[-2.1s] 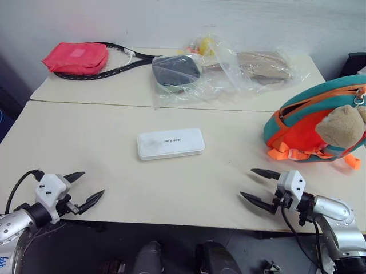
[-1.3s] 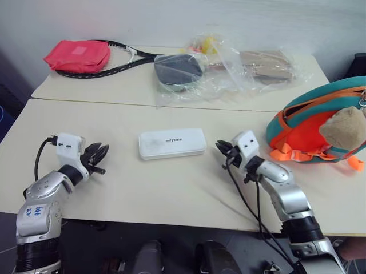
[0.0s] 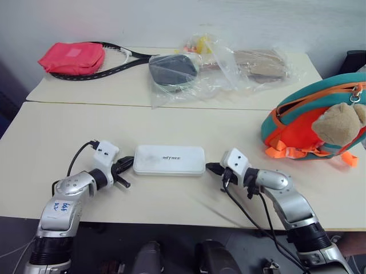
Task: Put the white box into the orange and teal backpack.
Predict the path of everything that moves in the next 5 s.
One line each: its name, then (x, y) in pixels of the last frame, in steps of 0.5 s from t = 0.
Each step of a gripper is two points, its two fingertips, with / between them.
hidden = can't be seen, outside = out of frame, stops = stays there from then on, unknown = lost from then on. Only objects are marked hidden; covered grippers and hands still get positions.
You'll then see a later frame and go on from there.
white box: (169, 160) (170, 160) (170, 159) (172, 160) (179, 163) (178, 165) (177, 172) (167, 162) (145, 145) (140, 139) (139, 132)
orange and teal backpack: (325, 120) (325, 120) (325, 120) (325, 120) (325, 120) (325, 119) (325, 114) (318, 114) (277, 117) (249, 130) (239, 144)
plush bear zipper charm: (343, 126) (343, 126) (343, 126) (343, 126) (343, 126) (342, 124) (332, 114) (294, 101) (232, 92) (209, 119) (206, 151)
left gripper: (134, 157)/(136, 159) (131, 157)/(136, 164) (151, 150)/(154, 161) (163, 154)/(164, 162) (167, 164)/(165, 167) (166, 172)/(164, 165) (164, 179)/(162, 172) (157, 169)/(155, 162) (139, 153)/(138, 147) (134, 149)/(132, 142) (132, 145)/(130, 136)
right gripper: (206, 164)/(205, 166) (211, 161)/(211, 163) (206, 157)/(205, 159) (211, 160)/(210, 162) (253, 173)/(248, 177) (342, 171)/(318, 181) (338, 132)/(320, 146) (283, 140)/(275, 147) (218, 139)/(214, 141) (209, 159)/(206, 161) (219, 176)/(217, 179)

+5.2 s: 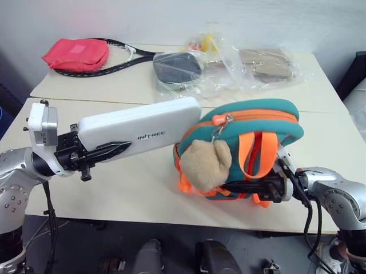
white box: (139, 129) (135, 124) (163, 126) (218, 130) hidden hidden hidden hidden hidden hidden hidden
orange and teal backpack: (236, 149) (237, 148) (238, 144) (240, 144) (236, 142) (235, 142) (235, 141) (235, 141) (234, 141) (232, 141) (230, 140)
plush bear zipper charm: (205, 164) (210, 166) (205, 153) (206, 154) (200, 154) (204, 155) (209, 154) (207, 152) (194, 149) (175, 146) (160, 140)
left gripper: (132, 143)/(129, 134) (126, 139)/(124, 129) (151, 138)/(150, 127) (205, 142)/(205, 129) (200, 146)/(199, 118) (196, 161)/(196, 123) (196, 159)/(197, 132) (191, 155)/(192, 137) (178, 152)/(178, 138) (163, 148)/(162, 140) (150, 140)/(149, 136)
right gripper: (224, 183)/(221, 186) (225, 184)/(223, 187) (222, 182)/(220, 184) (220, 182)/(217, 184) (216, 179)/(214, 181) (217, 177)/(214, 179) (216, 176)/(213, 178) (215, 175)/(212, 177) (214, 174)/(212, 177) stops

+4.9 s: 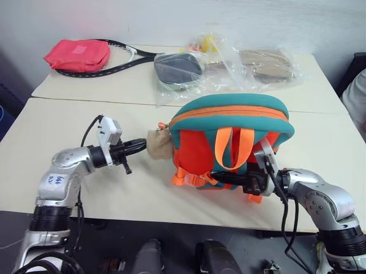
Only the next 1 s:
plush bear zipper charm: (161, 144) (162, 148) (163, 157)
left gripper: (150, 144)/(150, 141) (153, 147)/(153, 144) (133, 167)/(125, 153)
right gripper: (212, 173)/(210, 175) (212, 168)/(210, 171) (249, 165)/(243, 179)

